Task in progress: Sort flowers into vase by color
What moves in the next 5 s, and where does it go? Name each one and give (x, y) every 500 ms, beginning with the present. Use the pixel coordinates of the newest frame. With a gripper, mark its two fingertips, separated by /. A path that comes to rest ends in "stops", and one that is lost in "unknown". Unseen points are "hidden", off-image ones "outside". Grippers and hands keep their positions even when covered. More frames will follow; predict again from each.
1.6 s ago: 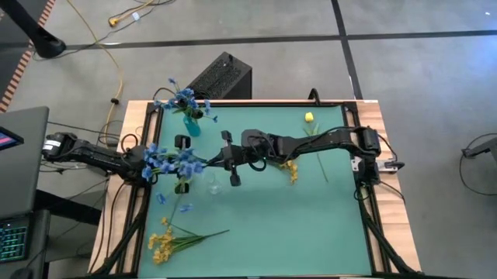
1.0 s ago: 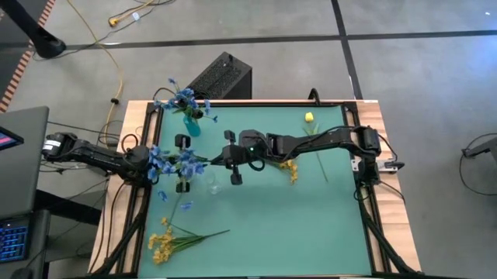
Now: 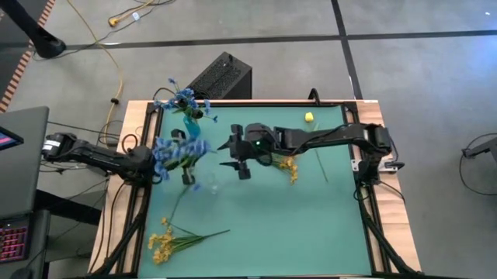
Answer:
blue flower bunch: (181, 155) (167, 138) (153, 121) (147, 111) (155, 106) (162, 104) (166, 103) (171, 103) (177, 102) stops
robot's left gripper: (207, 149)/(207, 149) (193, 136)/(193, 136) (173, 116)/(173, 116) (170, 109)/(170, 109) (175, 108)/(175, 108) (176, 106)/(176, 106) (179, 106)/(179, 106) (184, 110)/(184, 110) (187, 113)/(187, 113) stops
robot's right gripper: (221, 163)/(219, 149) (240, 154)/(241, 141) (237, 154)/(238, 141) stops

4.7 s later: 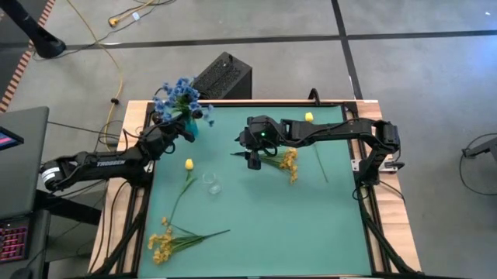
blue flower bunch: (179, 103) (176, 105) (173, 107) (170, 109) (169, 105) (168, 102) stops
robot's left gripper: (186, 113)/(188, 114) (183, 113)/(189, 115) (182, 116)/(188, 119) (178, 115)/(188, 120) (175, 113)/(186, 118) (180, 116)/(190, 122) (183, 126)/(191, 132) (184, 137)/(191, 145) (201, 157)/(204, 168) (219, 153)/(223, 166) (243, 141)/(245, 155)
robot's right gripper: (236, 154)/(236, 141) (236, 154)/(237, 141) (236, 154)/(237, 141) (236, 155)/(237, 142) (236, 156)/(236, 142) (236, 156)/(237, 143) (237, 156)/(237, 143) (238, 162)/(238, 149) (251, 176)/(251, 164) (261, 170)/(263, 158) (270, 172)/(272, 160)

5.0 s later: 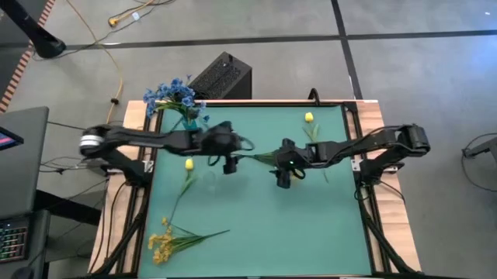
yellow daisy bunch: (276, 161) (275, 159) (275, 156) (274, 153) (251, 150) (228, 147) (212, 147) (222, 156) (222, 159) (222, 166) (219, 170)
robot's left gripper: (243, 141)/(245, 155) (253, 148)/(253, 160) (247, 151)/(247, 160) (245, 157)/(245, 158) (251, 145)/(251, 145) (231, 153)/(231, 153) (213, 166)/(213, 166) (214, 173)/(214, 173) stops
robot's right gripper: (270, 172)/(272, 160) (277, 169)/(279, 157) (276, 171)/(277, 159) (275, 174)/(276, 162) (278, 184)/(278, 170) (279, 192)/(278, 178) (280, 199)/(278, 185) (274, 204)/(272, 190) stops

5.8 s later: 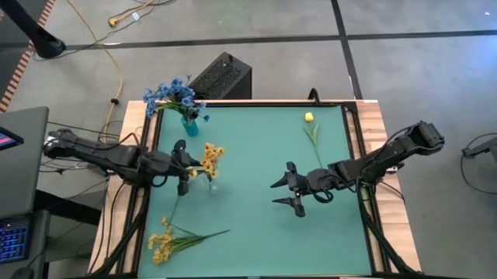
yellow daisy bunch: (178, 241) (178, 241) (178, 241) (178, 241) (182, 242) (187, 243) (192, 244) (199, 244) (204, 244) (206, 245) (208, 246)
robot's left gripper: (205, 166)/(205, 171) (197, 186)/(197, 191) (194, 223)/(195, 228) (201, 232)/(201, 242) (203, 237)/(203, 249) (207, 237)/(207, 239) (217, 238)/(216, 239) (228, 231)/(228, 231) (233, 238)/(234, 238) (236, 230)/(236, 231) (236, 230)/(236, 231)
robot's right gripper: (272, 201)/(271, 187) (272, 201)/(271, 188) (277, 217)/(274, 203) (277, 232)/(273, 217) (275, 249)/(270, 234) (276, 251)/(271, 236) (274, 249)/(269, 233) (258, 249)/(254, 233) (252, 263)/(247, 253) (257, 239)/(254, 236) (251, 220)/(247, 217)

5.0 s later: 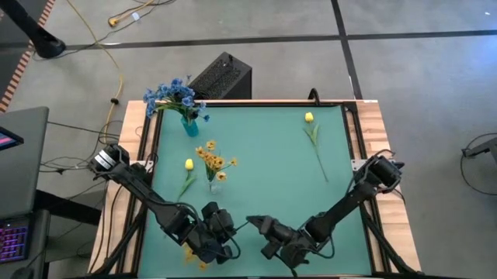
yellow daisy bunch: (208, 246) (208, 246) (206, 256) (222, 268) (242, 246) (232, 235) (217, 233) (214, 228) (215, 228) (217, 228) (222, 222)
robot's left gripper: (236, 230)/(236, 231) (235, 233)/(235, 233) (237, 233)/(238, 239) (241, 219)/(242, 233) (234, 210)/(237, 223) (248, 218)/(250, 232) (245, 223)/(246, 238) (247, 217)/(248, 232) (246, 215)/(247, 231) (248, 224)/(248, 225) (249, 222)/(249, 222)
robot's right gripper: (251, 220)/(247, 217) (248, 216)/(248, 215) (248, 225)/(248, 225) (254, 239)/(254, 238) (270, 235)/(270, 235) (256, 230)/(256, 229) (249, 229)/(249, 228) (249, 228)/(248, 227) (248, 228)/(248, 227) (249, 230)/(248, 228) (250, 238)/(247, 228)

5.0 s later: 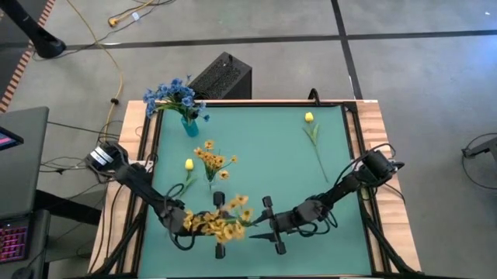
yellow daisy bunch: (222, 222) (207, 192) (193, 185) (194, 172) (193, 171) (202, 168) stops
robot's left gripper: (249, 222)/(249, 222) (226, 197)/(226, 198) (211, 182)/(211, 182) (206, 170)/(206, 170) (207, 170)/(207, 170) (212, 172)/(212, 172) (208, 170)/(208, 171) (207, 173)/(208, 173) (205, 174)/(210, 181) (199, 173)/(205, 182) (194, 180)/(200, 189)

